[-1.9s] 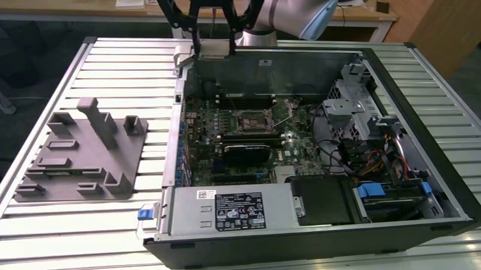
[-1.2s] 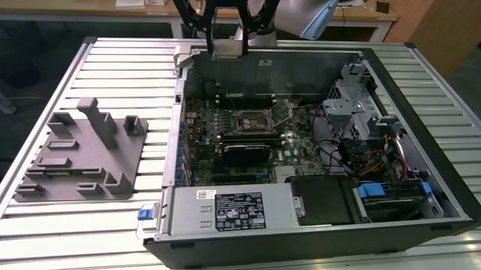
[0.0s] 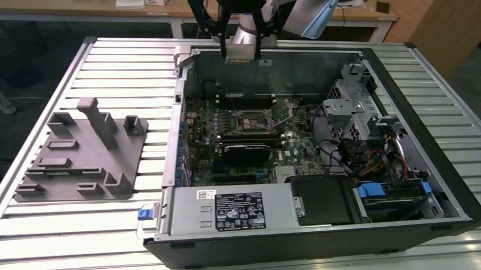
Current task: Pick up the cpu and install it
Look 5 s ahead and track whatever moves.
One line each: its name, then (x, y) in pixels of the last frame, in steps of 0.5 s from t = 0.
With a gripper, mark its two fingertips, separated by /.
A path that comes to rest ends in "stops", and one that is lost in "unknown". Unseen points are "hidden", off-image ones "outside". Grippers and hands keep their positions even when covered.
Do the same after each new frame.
square silver CPU: (240, 52) (244, 56) (247, 58) (250, 60) (254, 63) (257, 65) (260, 68) (263, 71) (264, 74) (264, 77) (264, 80)
gripper: (254, 56)/(226, 55) (258, 59)/(230, 58) (260, 61)/(233, 61) (263, 63)/(236, 63) (266, 66)/(240, 65) (270, 68)/(244, 68) (273, 71)/(247, 71) (275, 74)/(250, 74) (275, 77)/(251, 77) (275, 80)/(251, 79) (275, 82)/(251, 82)

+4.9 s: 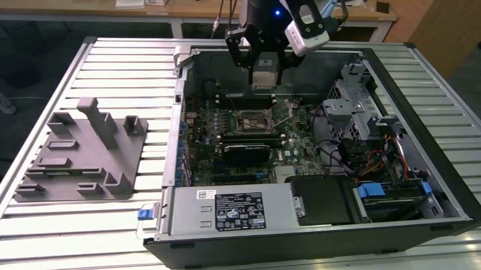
square silver CPU: (264, 79) (263, 82) (263, 85) (261, 87) (261, 90) (260, 91) (260, 93) (259, 95) (259, 97) stops
gripper: (275, 82)/(251, 81) (274, 84)/(251, 84) (273, 87)/(250, 87) (272, 89)/(250, 89) (271, 91)/(249, 91) (270, 94)/(249, 94) (270, 95)/(248, 95) (269, 97)/(248, 97) (268, 99)/(248, 99) stops

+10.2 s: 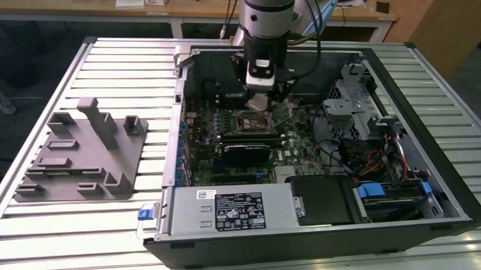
gripper: (269, 109)/(252, 100) (268, 110)/(253, 100) (268, 111)/(254, 100) (267, 112)/(255, 100) (267, 113)/(255, 100) (266, 114)/(256, 101) (265, 115)/(257, 101) (264, 116)/(258, 102) (263, 117)/(258, 102) stops

